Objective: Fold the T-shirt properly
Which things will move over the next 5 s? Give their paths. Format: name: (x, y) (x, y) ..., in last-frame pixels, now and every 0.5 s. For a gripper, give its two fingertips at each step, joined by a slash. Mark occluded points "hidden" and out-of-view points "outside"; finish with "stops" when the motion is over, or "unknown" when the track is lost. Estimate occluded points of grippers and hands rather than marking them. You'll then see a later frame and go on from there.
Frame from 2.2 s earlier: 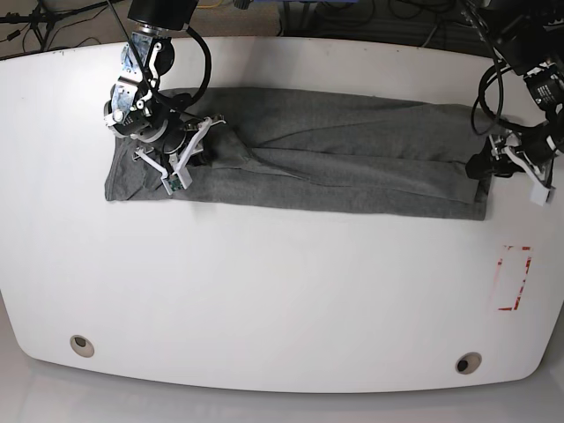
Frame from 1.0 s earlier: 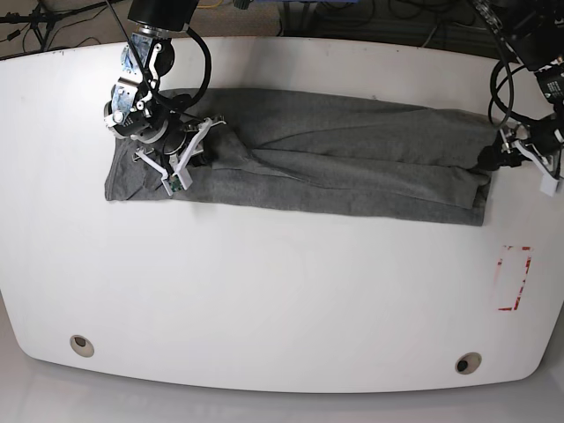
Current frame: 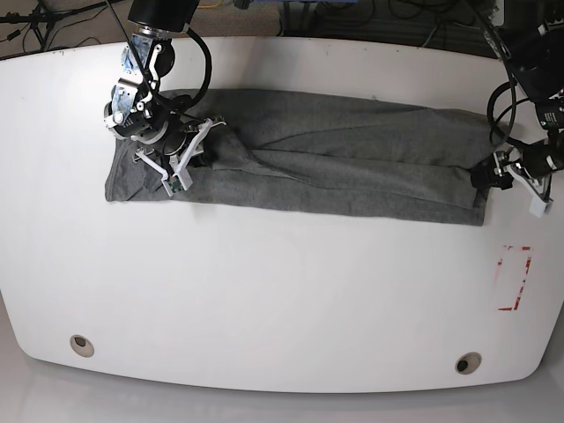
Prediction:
grey T-shirt: (295, 154) (295, 154) (291, 154) (281, 153) (271, 153) (260, 152) (248, 152) stops
robot's left gripper: (497, 186)/(478, 190) (476, 189)/(455, 191) (464, 182)/(462, 182) (459, 183)/(457, 182) (381, 186)/(379, 183) (325, 185)/(323, 182) (300, 182)/(298, 180) (291, 184)/(284, 176) (264, 211)/(255, 198) (362, 219)/(352, 210) (368, 200)/(366, 199)

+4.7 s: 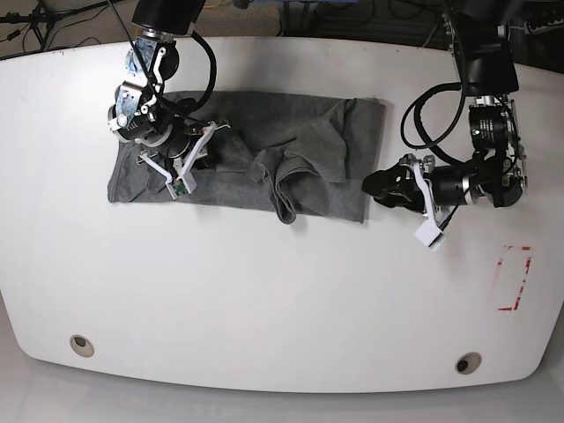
robot's left gripper: (375, 207)/(366, 198) (357, 195)/(355, 193) (281, 151)/(279, 146) (282, 195)/(280, 190) (332, 202)/(329, 198) (345, 175)/(342, 171) (359, 150)/(356, 146) (362, 154)/(358, 151) (367, 161)/(364, 158) stops
robot's right gripper: (211, 161)/(204, 163) (211, 161)/(204, 163) (212, 161)/(205, 163) (212, 163)/(205, 165) (213, 163)/(206, 165) (210, 173)/(202, 175) (197, 194)/(159, 203) (122, 198)/(85, 184) (111, 161)/(87, 142) (136, 159)/(112, 143) (179, 166)/(154, 155)

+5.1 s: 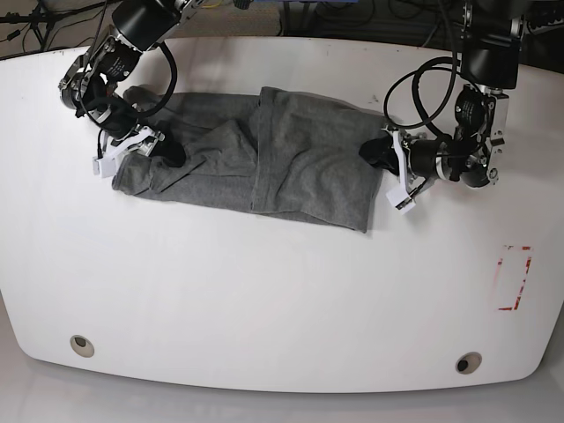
grey T-shirt: (250, 154) (252, 156) (254, 164) (262, 174) (276, 176) (284, 177) (284, 178) (284, 177) (288, 176) stops
robot's left gripper: (367, 161)/(364, 158) (366, 161)/(363, 158) (350, 162)/(347, 159) (336, 171)/(332, 169) (334, 181)/(330, 180) (334, 181)/(330, 180) (334, 181)/(330, 180) (335, 187)/(328, 186) (345, 205)/(332, 205) (438, 254)/(423, 252) (431, 238)/(420, 232)
robot's right gripper: (178, 163)/(158, 154) (169, 156)/(167, 156) (171, 182)/(168, 183) (212, 196)/(209, 198) (252, 193)/(249, 194) (291, 201)/(286, 203) (335, 197)/(304, 213) (329, 207)/(296, 226) (295, 201)/(264, 222) (285, 199)/(254, 218) (258, 221)/(247, 226)

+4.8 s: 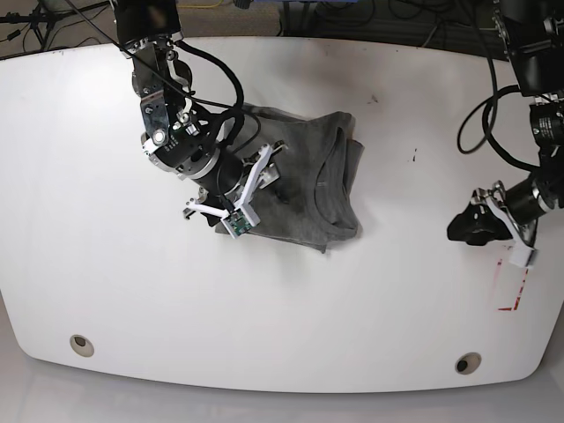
grey T-shirt: (290, 176) (290, 176) (290, 176) (290, 176) (290, 176) (289, 177) (288, 177) (295, 179) (308, 183) (316, 182) (316, 182)
robot's left gripper: (469, 248)/(453, 244) (397, 215)/(390, 211) (441, 187)/(435, 184) (470, 166)/(463, 164) (371, 159)/(365, 154) (317, 160)/(311, 154) (310, 163)/(304, 157) (344, 194)/(338, 188) (369, 242)/(362, 236) (399, 287)/(392, 281) (461, 255)/(439, 247)
robot's right gripper: (285, 203)/(257, 220) (254, 227)/(252, 229) (304, 235)/(268, 252) (321, 233)/(288, 254) (253, 223)/(243, 229) (243, 225)/(238, 228) (237, 218)/(232, 221) (241, 179)/(236, 181) (263, 158)/(258, 160) (269, 187)/(263, 191) (283, 223)/(248, 243)

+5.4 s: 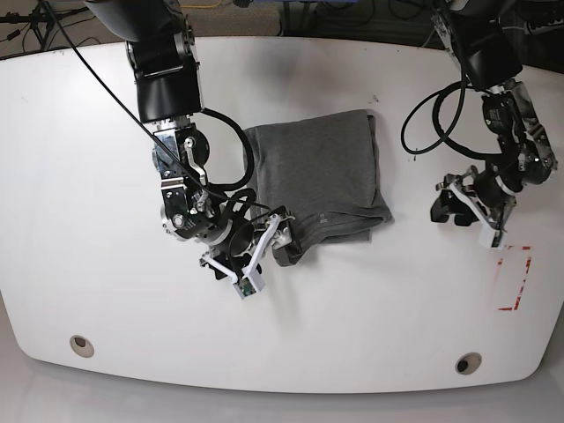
robot's left gripper: (464, 232)/(443, 228) (410, 241)/(392, 240) (388, 227)/(370, 225) (379, 223)/(371, 222) (369, 219)/(365, 218) (374, 238)/(372, 238) (377, 248)/(374, 247) (376, 231)/(363, 227) (388, 226)/(368, 223) (398, 222)/(377, 222) (384, 215)/(373, 214)
robot's right gripper: (295, 252)/(261, 267) (295, 246)/(262, 257) (296, 250)/(263, 261) (289, 251)/(269, 258) (280, 254)/(279, 255) (281, 258)/(280, 258) (282, 267)/(280, 268) (282, 268)/(281, 268) (282, 263)/(281, 264) stops

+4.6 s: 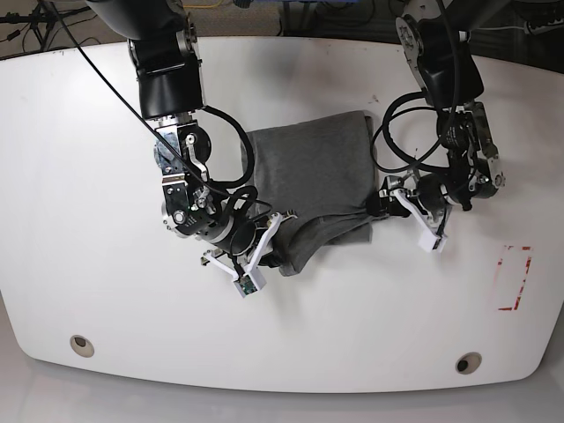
grey T-shirt: (311, 186) (311, 186) (313, 189) (315, 193) (317, 195) (314, 198) (310, 201) stops
robot's left gripper: (395, 220)/(374, 220) (381, 214)/(374, 214) (374, 213)/(373, 213) (385, 235)/(384, 235) (384, 230)/(383, 230) (370, 247)/(370, 247) (369, 257)/(368, 257) (368, 259)/(348, 258) (390, 308)/(364, 307) (470, 300)/(442, 295) (395, 262)/(367, 245)
robot's right gripper: (282, 263)/(281, 263) (282, 263)/(281, 263) (282, 263)/(281, 263) (285, 271)/(284, 271) (285, 271)/(284, 271) (277, 269)/(276, 270) (246, 273)/(245, 273) (256, 264)/(235, 271) (265, 264)/(231, 277) (297, 233)/(264, 247) (258, 215)/(224, 229)

